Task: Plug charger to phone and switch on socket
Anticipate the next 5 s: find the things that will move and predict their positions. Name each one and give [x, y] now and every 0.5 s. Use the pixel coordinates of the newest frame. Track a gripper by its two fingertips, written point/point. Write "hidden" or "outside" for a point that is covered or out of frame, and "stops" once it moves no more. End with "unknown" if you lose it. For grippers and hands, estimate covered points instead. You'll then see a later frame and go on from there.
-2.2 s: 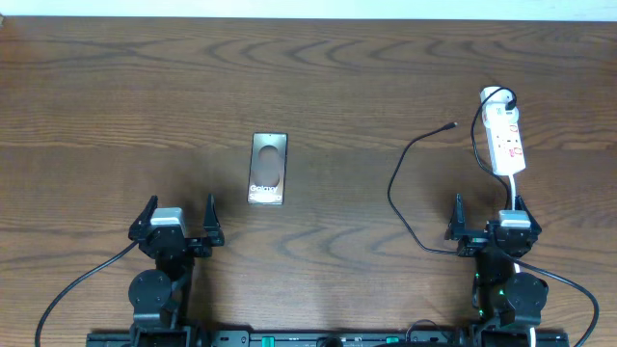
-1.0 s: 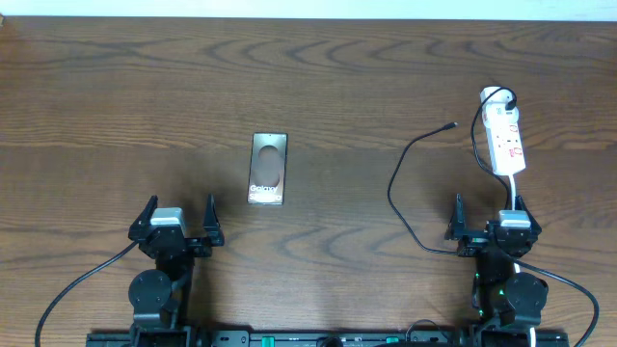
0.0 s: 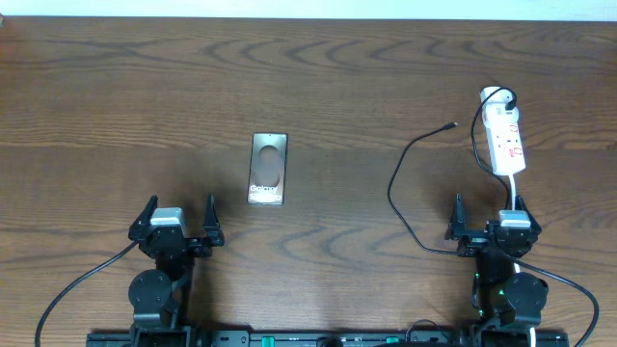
robot's left gripper: [157, 198]/[209, 196] [158, 198]/[209, 196] [174, 197]/[222, 199] [182, 188]/[231, 195] [188, 164]/[236, 168] [221, 146]/[271, 153] [231, 153]/[280, 161] [236, 147]/[284, 155] [241, 148]/[287, 152] [237, 151]/[281, 154] [242, 157]/[284, 160]

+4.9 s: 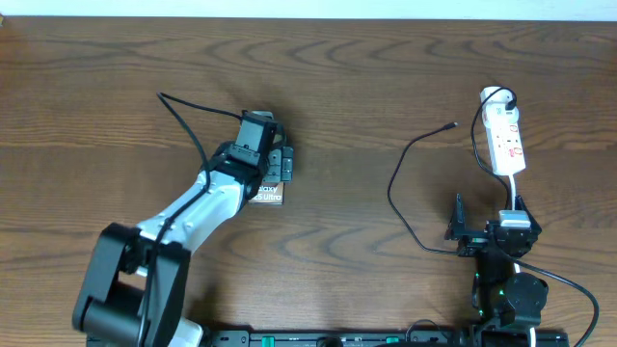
robot's left gripper: [241, 153]/[284, 157] [245, 160]/[287, 164] [247, 163]/[288, 167] [250, 163]/[288, 167] [257, 165]/[288, 169] [253, 173]/[284, 173] [249, 175]/[285, 173] [247, 176]/[286, 174] [249, 176]/[281, 174] stops

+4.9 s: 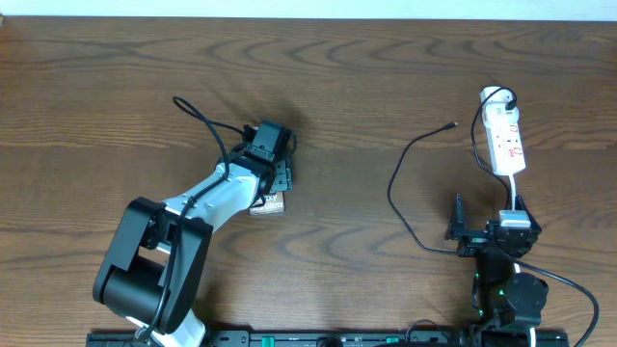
Galaxy smartphone: [267, 177] [267, 176] [277, 173] [286, 170] [301, 165] [324, 157] [347, 148] [348, 146] stops
robot's left gripper: [249, 176]/[280, 174] [249, 173]/[281, 171] [262, 177]/[293, 175] [272, 172]/[303, 170] [290, 167]/[320, 163] [320, 161]/[345, 155] [339, 150]/[357, 137] [346, 147]/[358, 126] stops

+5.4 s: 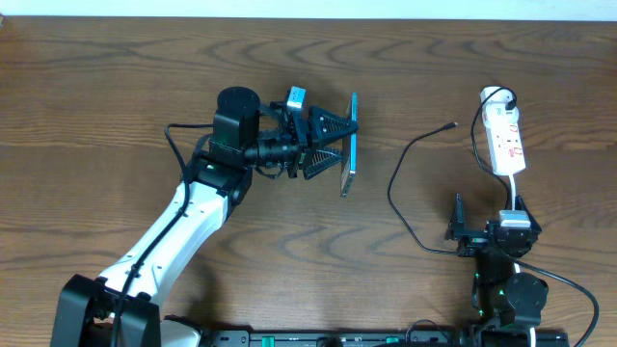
robot's right gripper: [459, 196]/[513, 198] [452, 193]/[485, 200] [431, 206]/[463, 208] [424, 202]/[466, 196] [394, 207]/[427, 201] [413, 194]/[455, 203] [390, 186]/[430, 189] [356, 211]/[402, 196] [323, 192]/[379, 182] [329, 169]/[382, 168] [326, 166]/[368, 165]

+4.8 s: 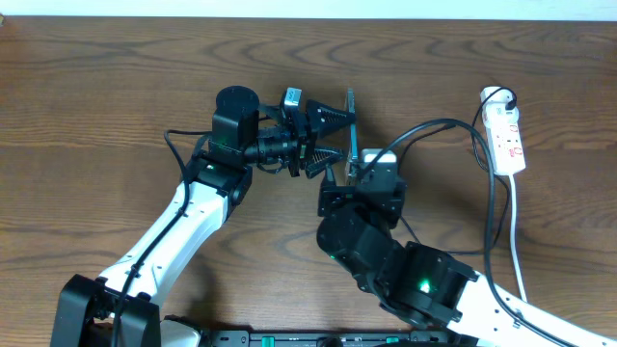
Galaxy smartphone: [351, 139] [351, 139] [351, 138] [351, 138] [351, 138] [354, 138] [366, 135] [373, 126] [369, 120] [319, 125] [311, 136]
robot's left gripper: [346, 147]/[354, 119] [346, 147]/[354, 119] [346, 147]/[354, 119] [346, 147]/[354, 119] [346, 147]/[354, 119] [345, 151]/[355, 114] [325, 127]/[334, 98] [281, 109]/[289, 83] [238, 123]/[252, 95] [193, 159]/[221, 130] [196, 180]/[223, 150]
robot's right gripper: [328, 167]/[374, 167] [334, 164]/[365, 164] [347, 162]/[350, 162] [349, 162]/[349, 162] [350, 162]/[350, 162] [351, 163]/[351, 163] [373, 164]/[373, 164] [388, 168]/[388, 168] [385, 121]/[385, 121] [341, 132]/[341, 132] [339, 138]/[339, 138]

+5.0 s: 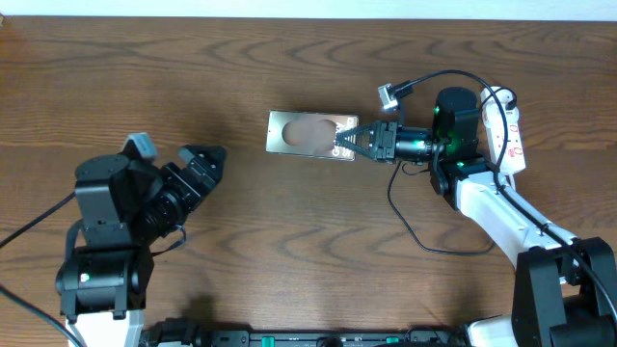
Galaxy smartphone: [311, 136] [308, 125] [291, 119] [282, 122] [277, 127] [274, 127] [273, 126] [272, 126] [269, 126] [261, 147] [255, 166]
robot's left gripper: [196, 180]/[223, 150] [257, 162]/[285, 134] [274, 152]/[297, 119] [274, 142]/[290, 116] [273, 139]/[278, 108] [276, 134]/[274, 111] [276, 127]/[275, 116] [279, 122]/[279, 120] [277, 125]/[277, 123] [265, 147]/[266, 146] [269, 168]/[270, 167]
robot's right gripper: [339, 138]/[339, 138] [335, 131]/[335, 131] [318, 119]/[318, 119] [300, 136]/[300, 136] [298, 135]/[298, 135] [293, 135]/[293, 135] [294, 133]/[294, 133] [295, 131]/[295, 131] [291, 131]/[292, 145] [291, 135]/[307, 159] [360, 132]/[396, 152]

